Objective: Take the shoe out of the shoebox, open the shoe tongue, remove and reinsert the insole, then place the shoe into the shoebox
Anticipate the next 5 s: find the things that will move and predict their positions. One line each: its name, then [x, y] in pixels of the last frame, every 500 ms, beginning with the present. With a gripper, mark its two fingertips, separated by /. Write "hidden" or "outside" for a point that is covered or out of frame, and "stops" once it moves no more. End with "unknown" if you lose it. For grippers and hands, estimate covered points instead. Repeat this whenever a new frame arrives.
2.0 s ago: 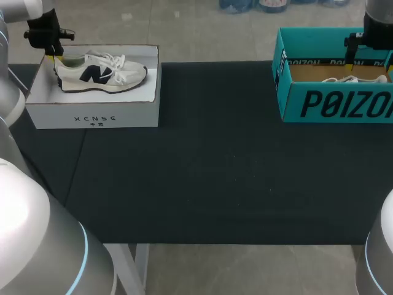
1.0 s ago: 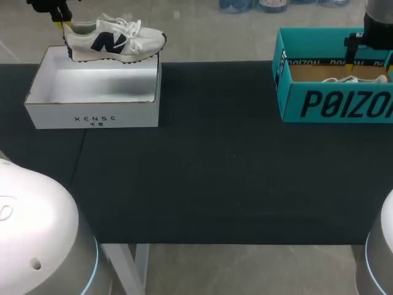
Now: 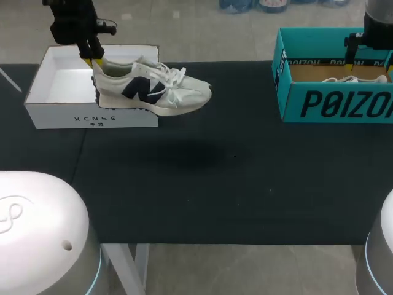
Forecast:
white sneaker with black logo: [151, 88] [196, 119] [230, 149] [238, 165] [241, 175] [242, 183] stops
black insole: hidden hidden [231, 154] [238, 169] [241, 179] [242, 186] stops
robot's left gripper: [98, 68]/[96, 68] [141, 102]/[138, 102] [176, 133]/[174, 134] [184, 151]/[181, 151] [189, 162]/[187, 163] [191, 169]/[189, 169] [199, 161]/[177, 163] [173, 134]/[143, 148] [146, 161]/[122, 184] [137, 156]/[128, 187] [136, 162]/[130, 195]

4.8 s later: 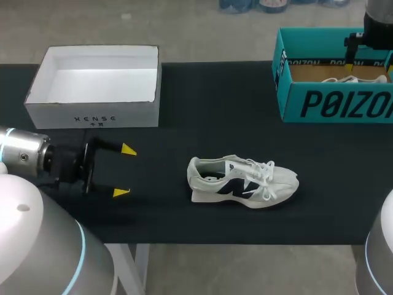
robot's left gripper: [135, 157]/[129, 189] [143, 162]/[137, 193] [162, 164]/[155, 193] [177, 167]/[170, 193] [191, 168]/[184, 193] [192, 170]/[187, 196] [197, 171]/[193, 197] [199, 174]/[196, 196] stops
robot's right gripper: [352, 69]/[385, 70] [352, 69]/[385, 70] [352, 69]/[385, 70] [352, 69]/[385, 70] [352, 69]/[385, 70] [352, 69]/[385, 70] [352, 69]/[385, 70] [352, 69]/[385, 70] [352, 69]/[385, 70] [349, 73]/[383, 75] [315, 104]/[349, 106]

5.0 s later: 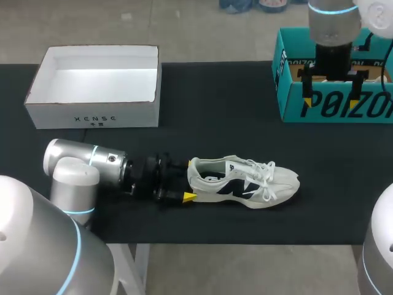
robot's right gripper: [315, 104]/[349, 106] [280, 129]/[314, 130] [277, 131]/[311, 132] [250, 155]/[284, 156] [238, 168]/[272, 171] [224, 172]/[257, 172] [217, 175]/[249, 172] [219, 174]/[250, 170] [237, 170]/[245, 169] [255, 162]/[256, 162] [270, 157]/[277, 157]

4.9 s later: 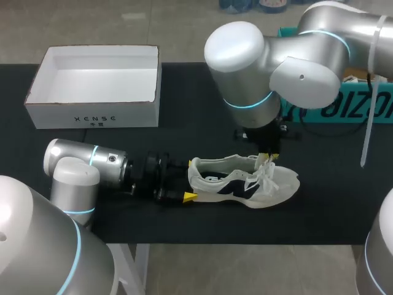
robot's right gripper: [271, 156]/[273, 157] [266, 159]/[275, 159] [266, 156]/[277, 157] [234, 171]/[270, 161] [233, 184]/[261, 161] [233, 193]/[246, 161] [232, 183]/[230, 170] [230, 171]/[230, 171] [238, 167]/[238, 167] [237, 168]/[237, 168] [234, 172]/[234, 164]

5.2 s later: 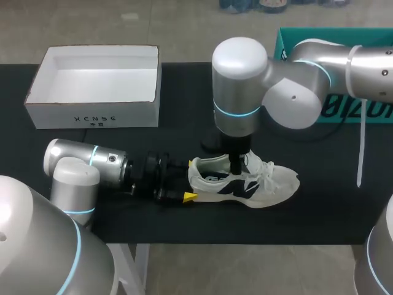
black insole: [243, 186] [243, 186] [243, 186] [243, 186] [243, 184] [244, 179] [244, 176] [245, 172] [241, 168] [223, 167] [212, 146]
robot's right gripper: [236, 173]/[236, 166] [239, 188]/[238, 178] [237, 186]/[237, 186] [236, 186]/[236, 185] [236, 179]/[236, 179] [241, 171]/[241, 171] [239, 166]/[239, 166] [241, 160]/[241, 160] [242, 157]/[242, 157] [219, 160]/[219, 159] [211, 136]/[211, 136]

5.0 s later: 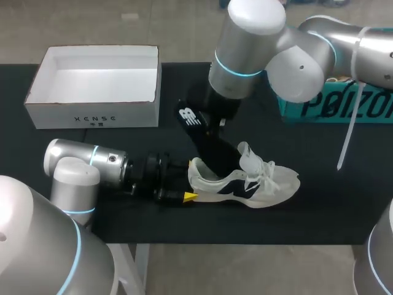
black insole: [212, 146] [219, 124] [218, 120] [230, 103] [241, 89] [251, 83] [261, 77] [265, 80] stops
robot's left gripper: [200, 174]/[197, 196] [200, 174]/[197, 196] [200, 174]/[197, 196] [200, 174]/[197, 196] [200, 174]/[197, 196] [200, 174]/[197, 196] [200, 174]/[197, 196] [200, 174]/[197, 196] [200, 173]/[196, 198] [194, 172]/[188, 199] [180, 169]/[172, 195]
robot's right gripper: [211, 136]/[211, 136] [218, 115]/[219, 114] [217, 112]/[218, 112] [236, 90]/[236, 90] [245, 84]/[246, 83] [250, 82]/[250, 82] [263, 67]/[264, 67] [270, 71]/[270, 71] [272, 74]/[272, 73] stops

